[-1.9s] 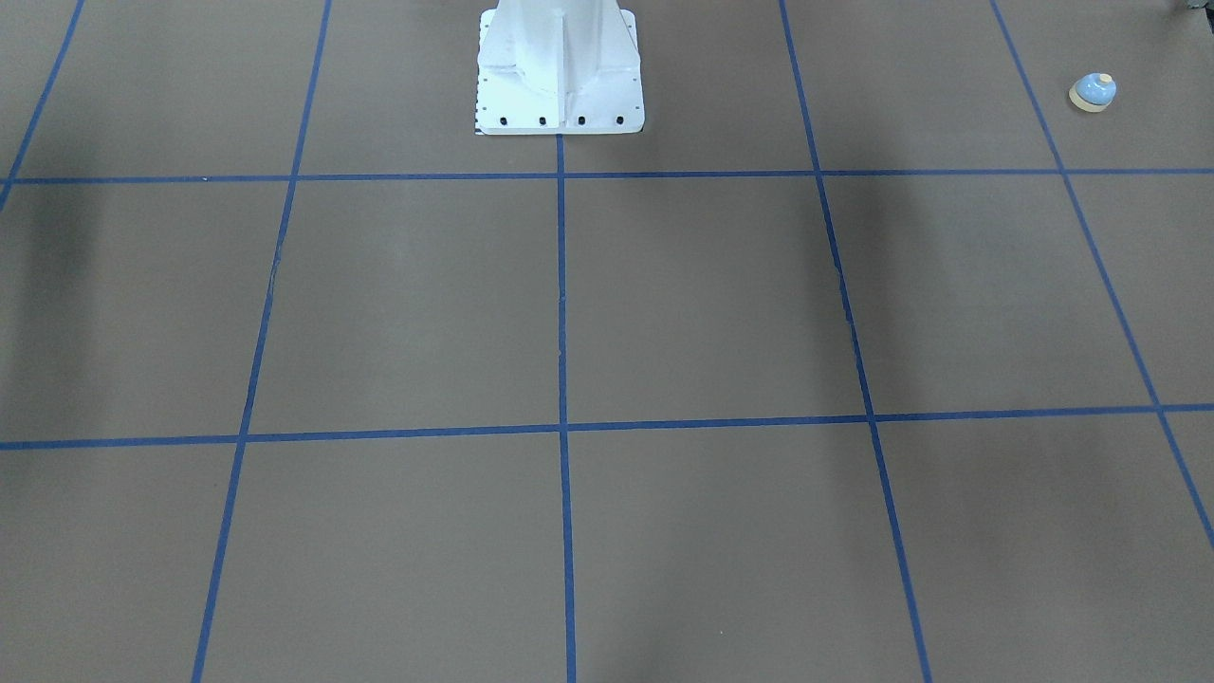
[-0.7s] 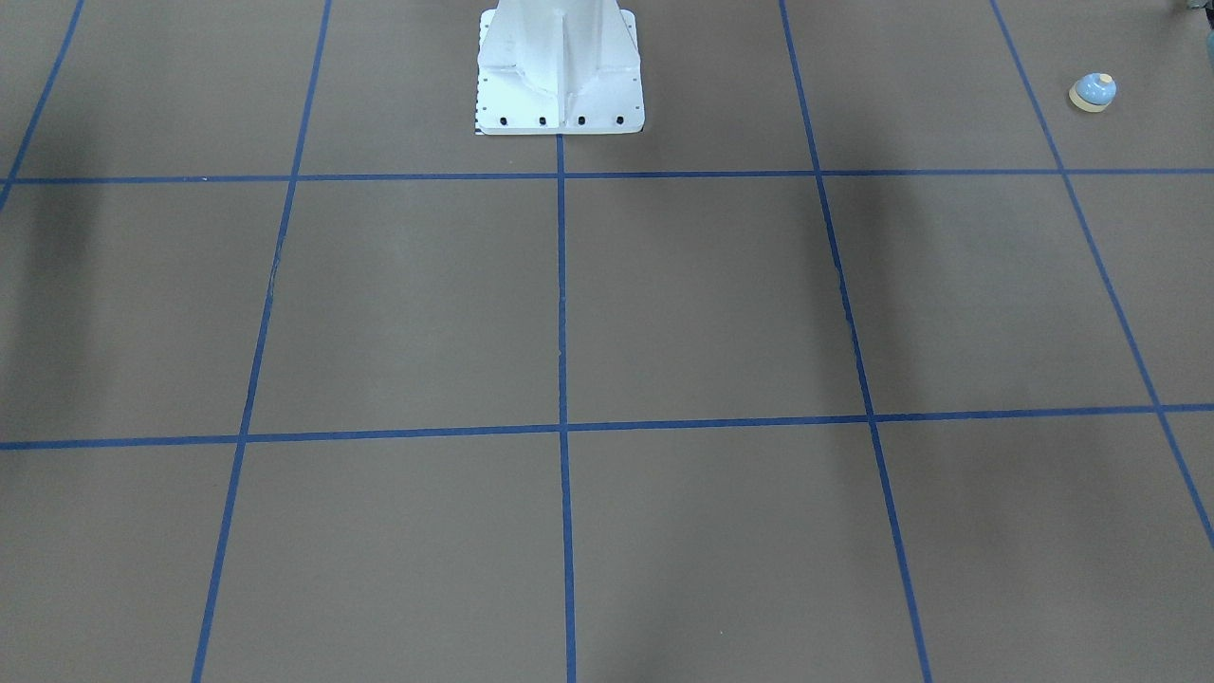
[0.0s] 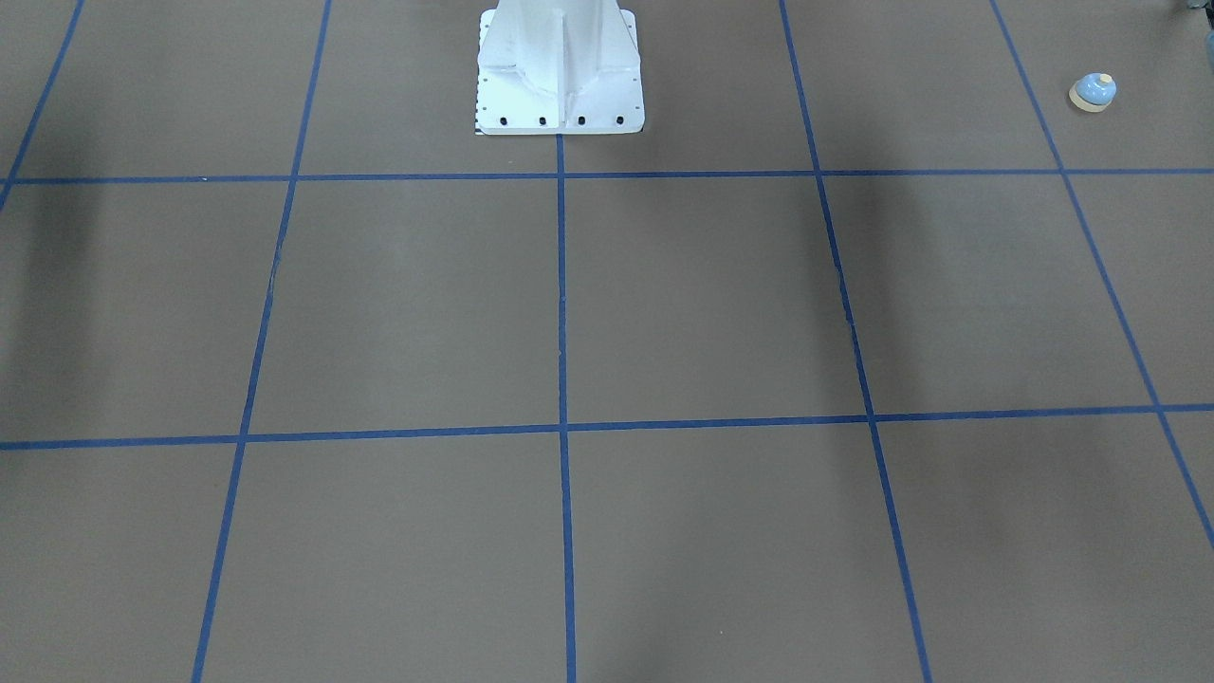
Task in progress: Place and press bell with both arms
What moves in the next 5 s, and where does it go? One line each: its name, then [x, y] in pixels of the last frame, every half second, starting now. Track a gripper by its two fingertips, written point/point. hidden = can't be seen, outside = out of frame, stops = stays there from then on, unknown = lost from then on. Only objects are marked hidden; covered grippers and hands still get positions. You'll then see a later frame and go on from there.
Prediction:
robot's left gripper: outside outside/[1209, 226] outside/[1162, 163] [1175, 121]/[1120, 117] [1156, 116]/[1103, 108] [1138, 115]/[1087, 107] [1122, 113]/[1072, 105] [1124, 102]/[1074, 95] stops

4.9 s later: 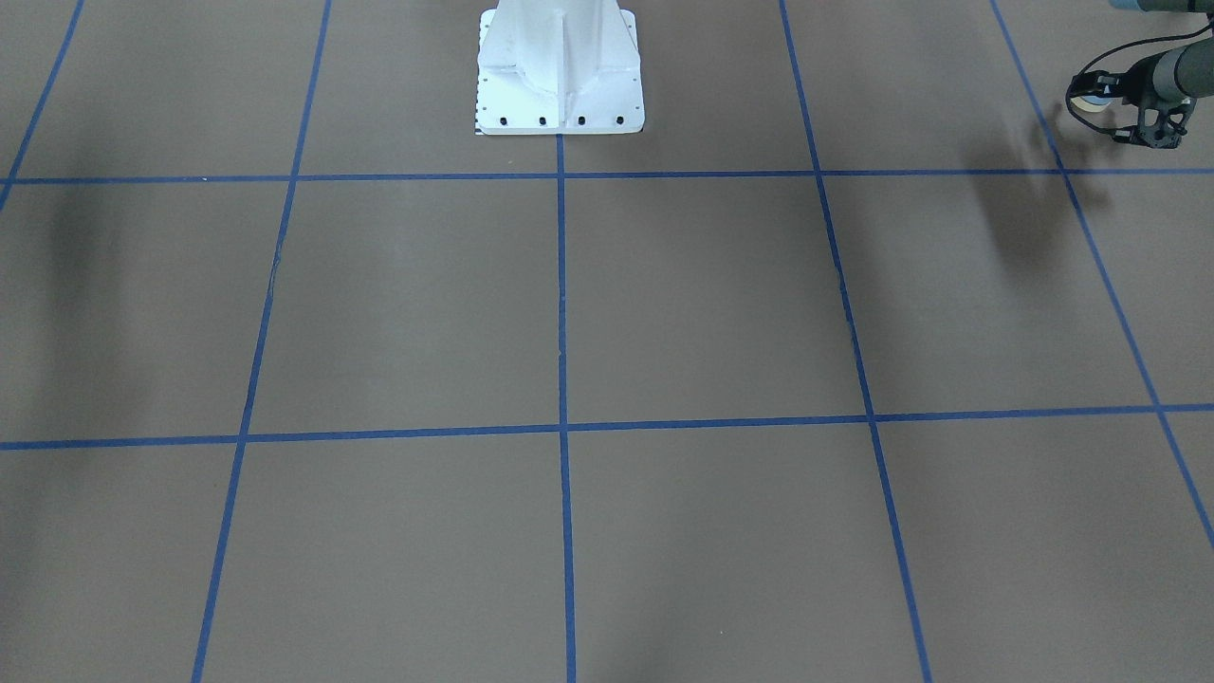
small blue bell: [1093, 91] [1093, 91] [1079, 82] [1055, 83] [998, 120] [893, 172] [750, 235] [616, 294] hidden hidden hidden
robot's left gripper: [1121, 98]/[1071, 91] [1116, 97]/[1073, 91] [1106, 96]/[1072, 90] [1070, 74]/[1039, 65] [1013, 106]/[980, 97] [939, 193]/[899, 186] [793, 254]/[744, 251] [635, 304]/[588, 307] [586, 317]/[541, 324] stops

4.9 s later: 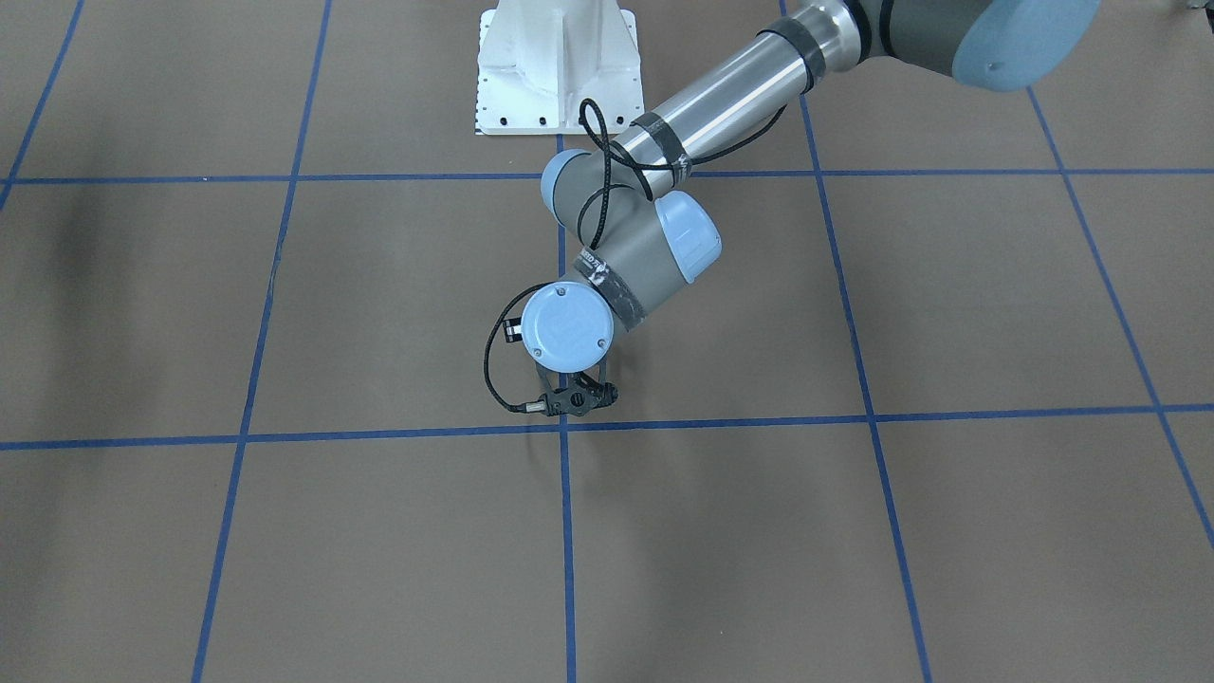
robot's left gripper: [584, 315]/[540, 322] [583, 314]/[540, 320] [582, 315]/[535, 320] [584, 319]/[518, 326] [628, 336]/[553, 345] [807, 361]/[733, 360] [986, 352]/[910, 342] [1020, 339]/[943, 329] [1027, 335]/[950, 326] stops
robot's right gripper: outside outside outside outside [89, 302]/[14, 327] [332, 298]/[271, 312] [510, 265]/[503, 266] [576, 277]/[576, 277] [568, 296]/[568, 296] [565, 309]/[565, 309] [542, 315]/[542, 315]

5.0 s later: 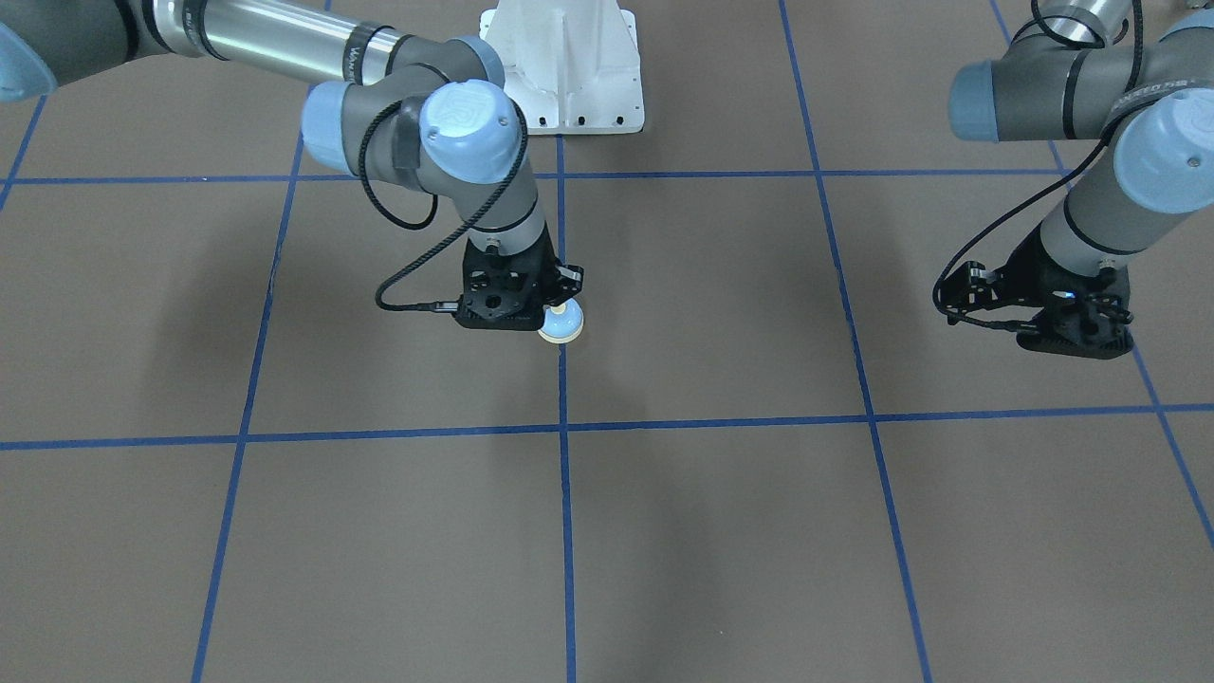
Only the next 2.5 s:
robot's left gripper: [1030, 327]/[952, 318] [1044, 305]/[967, 293] [1113, 284]/[1034, 269] [1206, 262]/[1125, 243] outside/[1205, 222] outside
robot's right gripper: [544, 315]/[544, 315] [354, 330]/[354, 330] [141, 338]/[94, 344] outside outside outside

